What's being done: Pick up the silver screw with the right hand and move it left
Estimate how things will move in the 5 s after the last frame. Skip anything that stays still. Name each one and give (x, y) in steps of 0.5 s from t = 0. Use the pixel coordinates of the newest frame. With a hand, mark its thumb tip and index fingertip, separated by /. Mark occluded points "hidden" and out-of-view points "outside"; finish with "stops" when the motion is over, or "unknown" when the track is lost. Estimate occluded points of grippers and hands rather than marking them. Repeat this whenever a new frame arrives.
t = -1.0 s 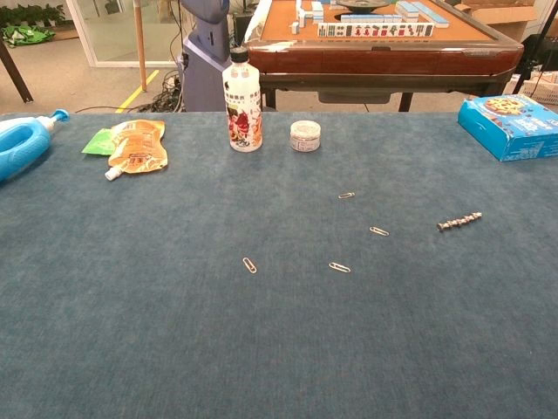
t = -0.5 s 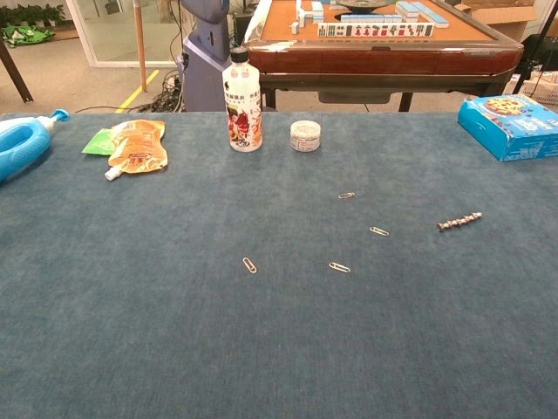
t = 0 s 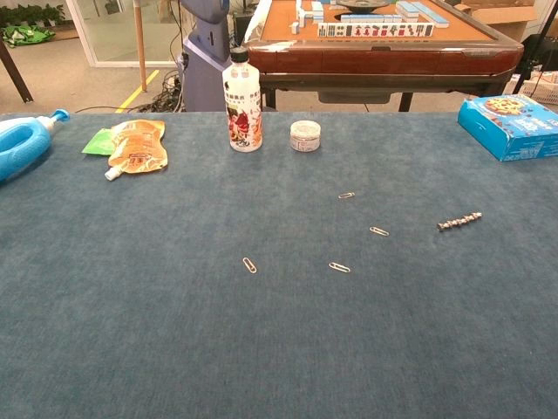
right robot hand: outside (556, 189)/(533, 147) (551, 200)/(515, 164) (538, 201)/(511, 180) (534, 205)/(507, 185) (534, 207)/(507, 185) (516, 220)/(492, 199) (500, 219)/(485, 205) (496, 217)/(484, 207) (493, 216)/(483, 209) (487, 216)/(477, 209)

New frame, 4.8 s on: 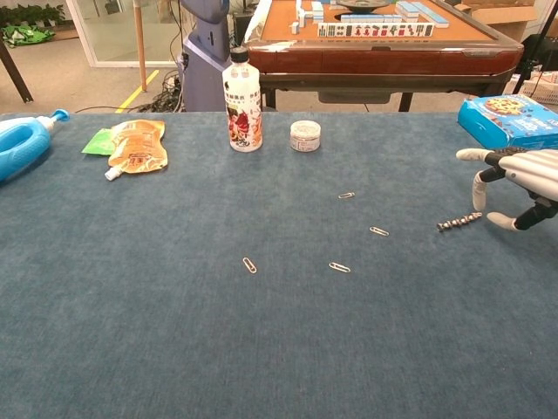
silver screw: (459, 222) (459, 222) (459, 222) (458, 222) (452, 223) (444, 208) (432, 203) (412, 211) (403, 217) (412, 208) (436, 237)
silver paper clip: (379, 231) (379, 231) (379, 231) (379, 231) (379, 231) (379, 231) (379, 231) (379, 231) (376, 229) (383, 219) (415, 251)
right robot hand: (489, 216)/(479, 209) (483, 216)/(473, 209) (484, 219)/(474, 212) (482, 222)/(473, 215) (471, 219)/(465, 214) (464, 203)/(458, 198) (451, 195)/(445, 191) (431, 203)/(425, 198) (422, 208)/(416, 203) (431, 200)/(425, 195) (452, 222)/(413, 168)

